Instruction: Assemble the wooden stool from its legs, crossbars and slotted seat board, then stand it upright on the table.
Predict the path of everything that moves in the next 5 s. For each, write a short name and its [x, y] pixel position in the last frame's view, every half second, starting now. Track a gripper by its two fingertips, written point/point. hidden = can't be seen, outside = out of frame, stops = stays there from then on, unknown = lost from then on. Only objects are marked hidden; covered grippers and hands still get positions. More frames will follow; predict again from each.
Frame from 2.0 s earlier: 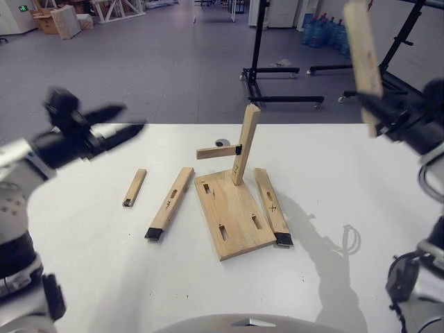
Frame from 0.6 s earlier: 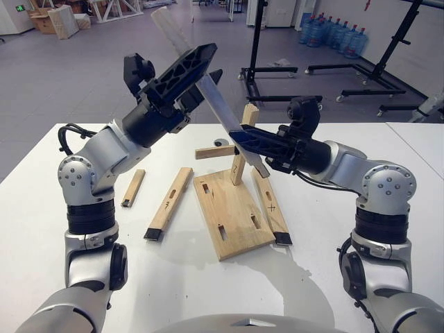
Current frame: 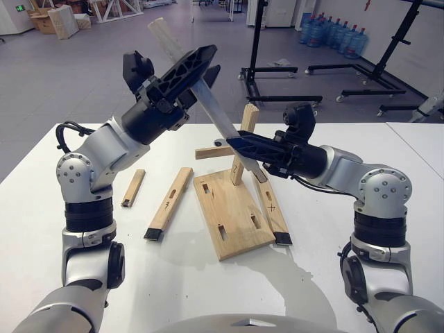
plain wooden leg: [207, 100] [208, 107] [187, 115] [181, 130] [175, 144] [171, 154] [174, 143] [172, 145] [181, 145] [185, 149] [189, 154]
wooden leg marked 2: [245, 145] [245, 145] [245, 145] [245, 145] [246, 145] [247, 146] [252, 149] stops
left gripper: [216, 47]/[220, 66] [215, 59]/[216, 71] [201, 79]/[195, 80] [193, 98]/[188, 100] [186, 118]/[180, 119] [180, 131]/[175, 132] [184, 122]/[178, 121] [188, 132]/[181, 126] [193, 129]/[189, 123] [197, 132]/[193, 127] [200, 137]/[197, 132]
right gripper: [226, 140]/[237, 132] [227, 140]/[236, 130] [282, 127]/[277, 114] [268, 163]/[266, 142] [255, 200]/[256, 169] [244, 226]/[248, 188] [244, 209]/[252, 174] [256, 200]/[269, 169] [255, 203]/[268, 172] [253, 204]/[266, 173] [251, 205]/[264, 174]

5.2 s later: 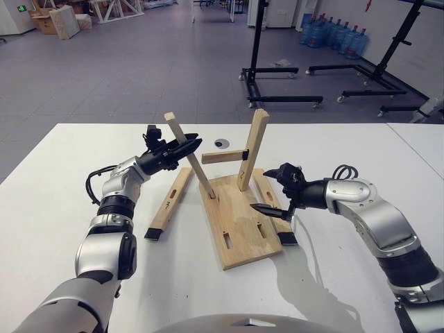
slotted wooden seat board: [237, 220] [237, 220] [237, 220] [239, 221] [241, 222] [242, 223] [245, 224] [251, 221] stops
plain wooden leg: [190, 155] [193, 157] [197, 159] [199, 159] [202, 160] [204, 161] [207, 163] [214, 163] stops
wooden leg marked 2: [253, 150] [253, 150] [252, 150] [253, 151] [256, 152] [258, 153] [261, 152] [266, 152] stops
short wooden crossbar with black tape: [225, 157] [225, 157] [224, 157] [226, 157] [229, 158] [230, 160] [233, 162] [239, 162] stops
left gripper: [202, 139]/[198, 135] [207, 145]/[204, 138] [213, 150]/[209, 142] [215, 150]/[210, 143] [218, 152]/[214, 144] [221, 154]/[217, 145] [224, 159]/[219, 149] [231, 158]/[225, 148] [232, 158]/[225, 149] [231, 159]/[225, 150] [232, 165]/[225, 155]
right gripper: [250, 205]/[263, 174] [249, 205]/[262, 175] [247, 204]/[260, 172] [240, 157]/[261, 116] [229, 105]/[256, 58] [223, 140]/[238, 101] [224, 151]/[239, 116] [230, 151]/[246, 118] [231, 149]/[250, 116] stops

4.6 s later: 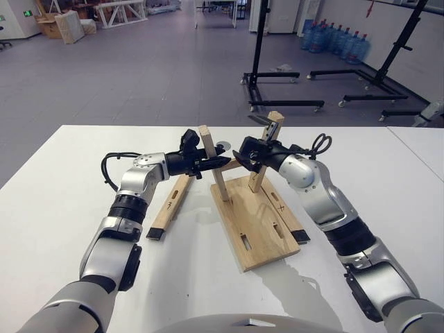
short wooden crossbar with black tape: hidden hidden [135, 188] [135, 188] [135, 188] [135, 188] [135, 178] [129, 124] [191, 46] [200, 50] [210, 55]
left gripper: [231, 159]/[225, 150] [232, 165]/[225, 156] [212, 173]/[201, 158] [144, 180]/[138, 175] [137, 188]/[129, 189] [138, 193]/[129, 194] [138, 183]/[128, 183] [133, 132]/[121, 130] [193, 59]/[177, 54] [202, 63]/[187, 58] [212, 67]/[196, 61]
right gripper: [232, 150]/[248, 116] [232, 149]/[250, 116] [231, 148]/[251, 116] [253, 81]/[291, 32] [287, 49]/[340, 7] [295, 51]/[350, 15] [296, 59]/[349, 24] [310, 63]/[346, 42] [207, 14]/[225, 45] [205, 15]/[220, 41] [203, 15]/[216, 37]

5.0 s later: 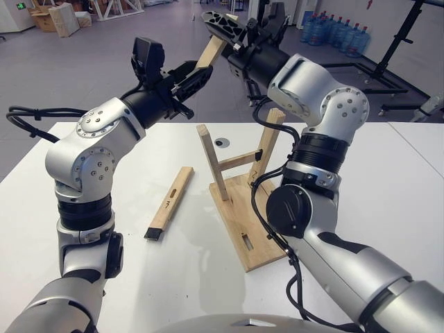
short wooden crossbar with black tape: [210, 55] [218, 55] [226, 56] [272, 116] [304, 163] [296, 171] [290, 176] [288, 177] [288, 179] stops
left gripper: [212, 67]/[197, 62] [203, 61]/[185, 55] [194, 54]/[174, 49] [137, 87]/[124, 86] [108, 122]/[101, 124] [118, 125]/[112, 128] [128, 129]/[121, 131] [132, 133]/[126, 135] stops
right gripper: [203, 15]/[216, 37] [211, 22]/[222, 40] [219, 28]/[228, 42] [265, 93]/[275, 101] [297, 144]/[307, 148] [289, 153]/[299, 157] [284, 159]/[294, 162] [279, 160]/[289, 161] [276, 171]/[290, 170] [273, 182]/[290, 179] [281, 166]/[298, 160]

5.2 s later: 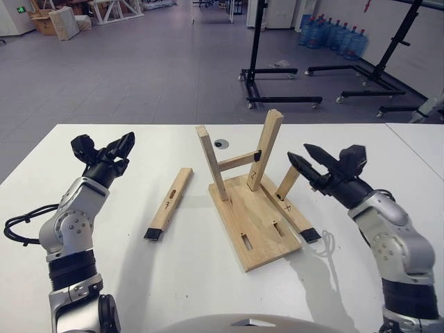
short wooden crossbar with black tape: [289, 181] [291, 182] [291, 182] [288, 181] [287, 181] [287, 181] [287, 181] [287, 181] [314, 169] [372, 113] [282, 134]
wooden leg marked 4: [287, 207] [289, 207] [289, 207] [287, 207] [287, 207] [287, 207] [287, 207] [287, 207] [302, 195] [322, 150] [239, 169]
left gripper: [133, 133]/[127, 135] [132, 132]/[126, 134] [135, 133]/[129, 135] [136, 134]/[130, 136] [137, 147]/[131, 149] [137, 168]/[131, 170] [147, 169]/[141, 171] [151, 169]/[144, 171] [157, 167]/[151, 169] [178, 162]/[172, 160] [216, 150]/[211, 144]
right gripper: [288, 153]/[304, 144] [307, 85]/[316, 73] [304, 102]/[312, 95] [302, 125]/[309, 118] [300, 167]/[308, 158] [298, 222]/[309, 210] [277, 213]/[291, 203] [279, 215]/[293, 205] [300, 206]/[314, 197] [330, 170]/[341, 159] [250, 192]/[259, 180]

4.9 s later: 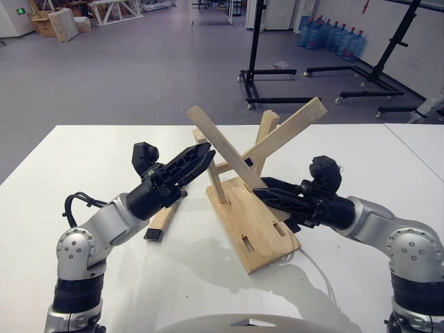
short wooden crossbar with black tape: [285, 133] [270, 139] [262, 142] [259, 143] [255, 151] [255, 173] [257, 177] stops
wooden leg marked 4: [242, 168] [228, 175] [222, 177] [220, 178] [220, 182] [221, 189] stops
left gripper: [215, 151]/[210, 144] [219, 144]/[214, 143] [221, 144]/[215, 145] [220, 144]/[214, 145] [222, 149]/[215, 149] [234, 171]/[223, 164] [238, 175]/[226, 167] stops
right gripper: [253, 191]/[262, 178] [239, 197]/[248, 185] [232, 199]/[241, 187] [230, 202]/[240, 188] [237, 211]/[245, 193] [269, 219]/[278, 203] [275, 233]/[284, 211] [275, 249]/[283, 219] [275, 258]/[282, 225] [276, 258]/[283, 228] [277, 257]/[284, 230]

